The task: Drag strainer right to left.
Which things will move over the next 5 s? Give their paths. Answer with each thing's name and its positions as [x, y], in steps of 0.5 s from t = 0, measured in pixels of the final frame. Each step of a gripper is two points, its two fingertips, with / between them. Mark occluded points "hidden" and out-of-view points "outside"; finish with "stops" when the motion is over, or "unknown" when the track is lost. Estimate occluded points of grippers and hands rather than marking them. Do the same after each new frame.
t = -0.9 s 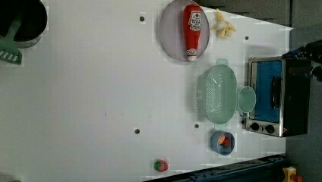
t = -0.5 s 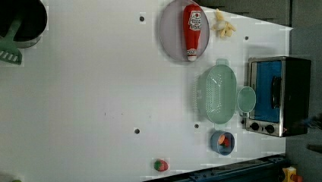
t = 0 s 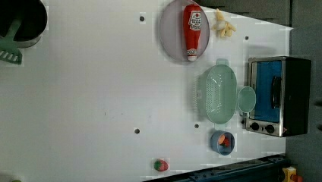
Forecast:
green oval strainer: [217, 94] [217, 94] [217, 94] [217, 94] [216, 94] [206, 95] [194, 96] [179, 95] [168, 98] [155, 98] [143, 98]
black robot gripper: [316, 102]/[317, 129] [255, 96]/[260, 119] [211, 90]/[216, 110] [207, 88]/[208, 109] [206, 86]/[206, 107] [194, 86]/[194, 109] [179, 86]/[179, 112] [163, 84]/[163, 111] [152, 87]/[152, 115] [138, 89]/[139, 117] [123, 91]/[125, 118]

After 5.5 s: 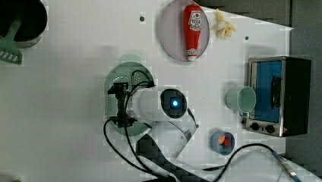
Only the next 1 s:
black robot gripper: [108, 92]/[110, 119] [162, 81]/[170, 109] [195, 74]/[206, 104]

